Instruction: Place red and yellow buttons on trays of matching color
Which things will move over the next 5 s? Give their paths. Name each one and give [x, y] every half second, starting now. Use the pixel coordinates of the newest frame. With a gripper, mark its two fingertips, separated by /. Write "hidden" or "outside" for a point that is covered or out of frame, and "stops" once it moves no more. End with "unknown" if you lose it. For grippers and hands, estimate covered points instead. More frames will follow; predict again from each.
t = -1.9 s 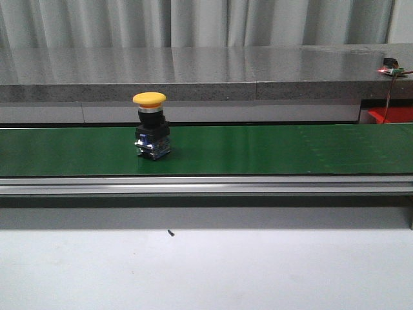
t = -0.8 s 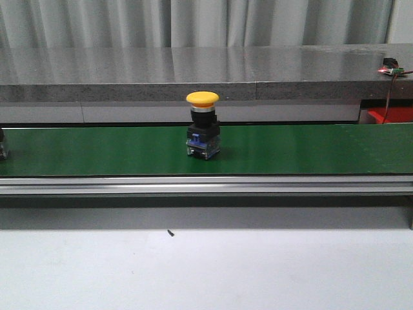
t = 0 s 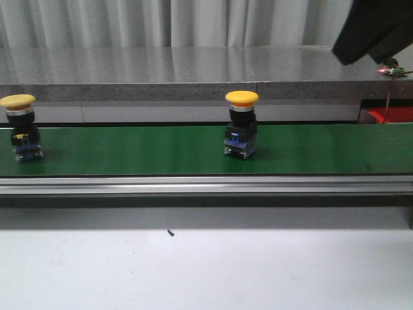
yellow push button: [241, 125] [259, 125] [276, 124] [301, 113] [354, 60] hidden hidden hidden hidden hidden hidden
yellow push button: [23, 129] [44, 128] [65, 128] [85, 128] [106, 128] [130, 127] [155, 127] [179, 127] [201, 127] [221, 126] [245, 126]
robot's right gripper: [352, 55]/[380, 57] [295, 91]/[323, 92] [275, 113]/[300, 112] [277, 113]/[295, 112] [335, 42]/[355, 44] outside outside outside outside outside outside

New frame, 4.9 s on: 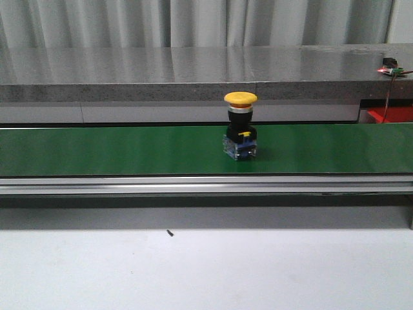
yellow push button: [240, 126] [264, 126] [287, 126] [312, 125] [316, 127] [363, 80] hidden hidden hidden hidden hidden
robot's right gripper: outside [390, 98]/outside [338, 134]/[373, 127] [302, 132]/[339, 128] [303, 127]/[323, 126] [349, 79]/[371, 79] outside outside stops

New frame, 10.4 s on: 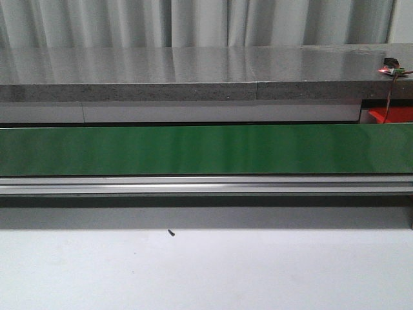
red push button: hidden hidden hidden hidden hidden [1, 137] [4, 126] [20, 122] [39, 121] [61, 121] [80, 121]

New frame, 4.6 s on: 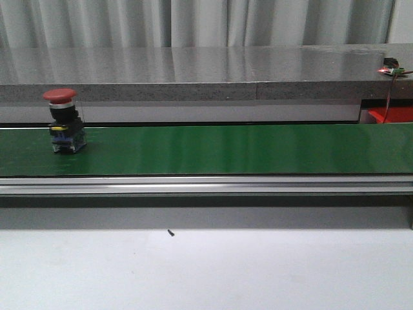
red push button: [65, 121] [84, 121] [103, 121] [124, 121] [145, 120] [167, 120] [188, 120] [208, 119] [228, 119] [249, 119] [272, 118]
yellow push button: hidden hidden hidden hidden [1, 142] [3, 133] [13, 125] [30, 124] [50, 124] [70, 123] [92, 123]
robot's right gripper: outside outside outside outside outside outside outside outside [308, 39]/[338, 44] [280, 55]/[312, 59] [270, 101]/[301, 105]

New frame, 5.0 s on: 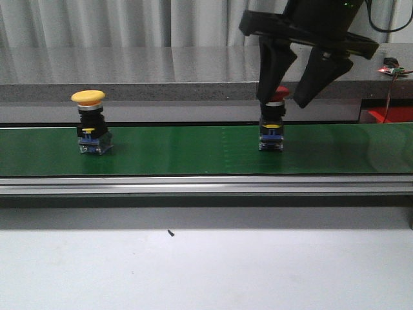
red push button: [272, 118] [276, 115] [337, 68] hidden hidden hidden hidden hidden hidden hidden hidden
yellow push button: [92, 123] [113, 123] [135, 123] [157, 122] [179, 122] [201, 121] [223, 121] [245, 121] [268, 120] [290, 120] [312, 119]
robot's right gripper: [270, 101]/[301, 105] [267, 114]/[291, 117] [326, 68]/[351, 71] outside outside outside outside outside outside outside [368, 21]/[403, 20]

